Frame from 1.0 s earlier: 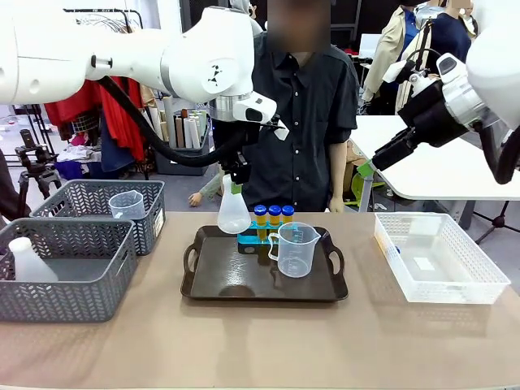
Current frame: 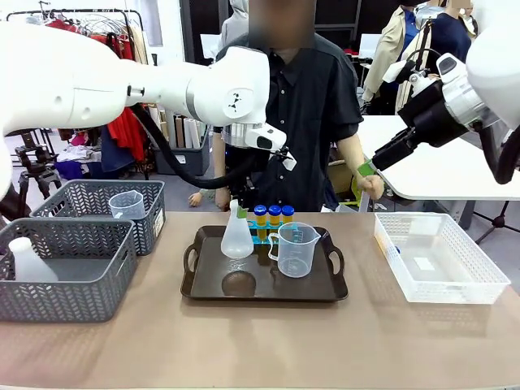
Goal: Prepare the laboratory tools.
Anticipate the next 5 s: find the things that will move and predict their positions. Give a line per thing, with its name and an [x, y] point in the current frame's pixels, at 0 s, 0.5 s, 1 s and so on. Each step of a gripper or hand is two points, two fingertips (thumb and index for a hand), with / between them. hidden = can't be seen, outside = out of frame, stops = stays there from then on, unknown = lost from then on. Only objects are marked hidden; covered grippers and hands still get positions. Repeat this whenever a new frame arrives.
translucent white conical flask: [237, 232] [240, 244] [245, 251] stops
blue-capped test tube with amber liquid: [388, 245] [388, 245] [390, 245] [397, 240] [390, 201] [358, 147] [320, 91] [283, 35] [278, 21] [273, 7] [262, 64]
left gripper: [242, 217]/[236, 210] [246, 229]/[239, 223] [250, 236]/[243, 229] [253, 237]/[242, 227] [252, 232]/[244, 225] [251, 230]/[245, 224] [250, 230]/[246, 224] [249, 229]/[246, 224] [229, 199]/[225, 195] [209, 169]/[205, 167] [196, 160]/[192, 158]
hand on the right: [362, 189]/[374, 199] [387, 222]/[402, 227] [390, 238]/[404, 253] [395, 242]/[408, 249] [389, 191]/[400, 197] [359, 133]/[366, 135] [322, 77]/[325, 72] [286, 20]/[284, 10] outside outside outside

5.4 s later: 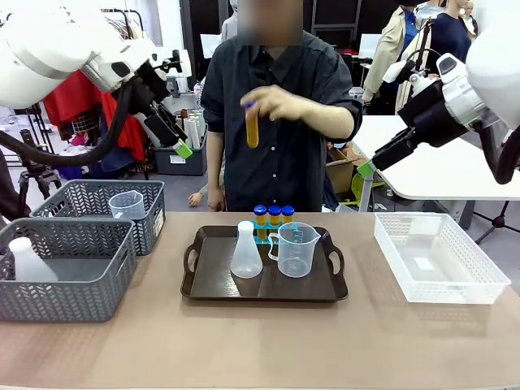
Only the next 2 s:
blue-capped test tube with amber liquid: [252, 124] [250, 174] [249, 223] stops
hand on the left: [222, 206]/[217, 211] [226, 206]/[222, 210] [231, 205]/[227, 210] [237, 206]/[232, 210] [239, 210]/[234, 215]
hand on the right: [251, 111]/[241, 103] [250, 161]/[242, 157] [249, 210]/[242, 211] [324, 186]/[331, 191] [336, 208]/[342, 213]

